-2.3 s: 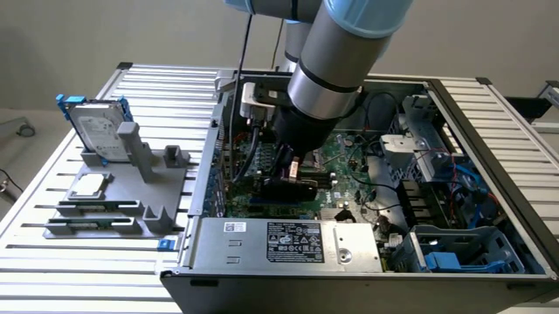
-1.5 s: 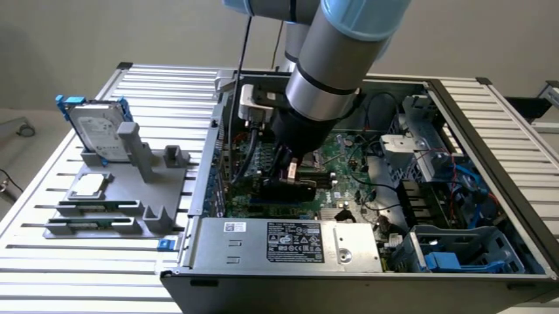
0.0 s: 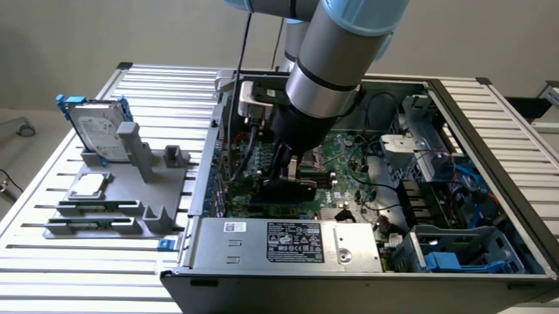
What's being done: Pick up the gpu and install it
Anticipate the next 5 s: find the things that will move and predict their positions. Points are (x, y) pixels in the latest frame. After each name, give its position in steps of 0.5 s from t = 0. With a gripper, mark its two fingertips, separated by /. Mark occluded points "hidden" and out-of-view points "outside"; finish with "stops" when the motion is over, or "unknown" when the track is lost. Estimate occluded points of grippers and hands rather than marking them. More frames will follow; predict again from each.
gripper: (273, 173)/(273, 188) (273, 166)/(273, 181) (273, 165)/(273, 172) (273, 168)/(273, 169) (273, 168)/(273, 169) (273, 168)/(273, 169) (273, 168)/(273, 169) (273, 167)/(273, 167) (271, 170)/(271, 170) stops

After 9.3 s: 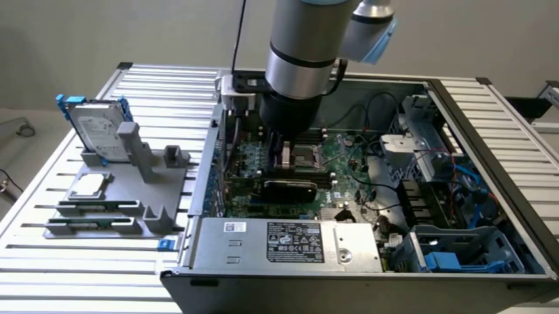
gripper: (273, 173)/(273, 174) (272, 168)/(272, 168) (262, 167)/(262, 168) (253, 167)/(253, 167) (247, 166)/(247, 167) (239, 166)/(239, 166) (237, 166)/(237, 166) (233, 167)/(233, 168) stops

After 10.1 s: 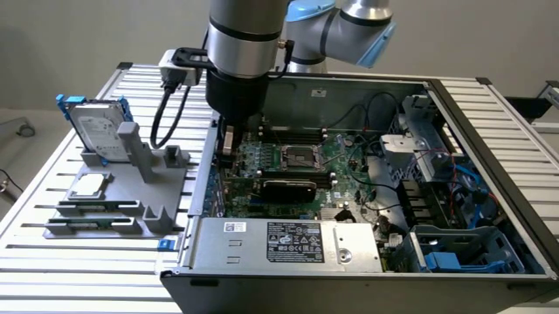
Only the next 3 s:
gripper: (227, 165)/(227, 165) (227, 166)/(227, 166) (227, 166)/(227, 166) (231, 160)/(231, 160) (243, 159)/(243, 159) (258, 159)/(258, 159) (267, 159)/(267, 160)

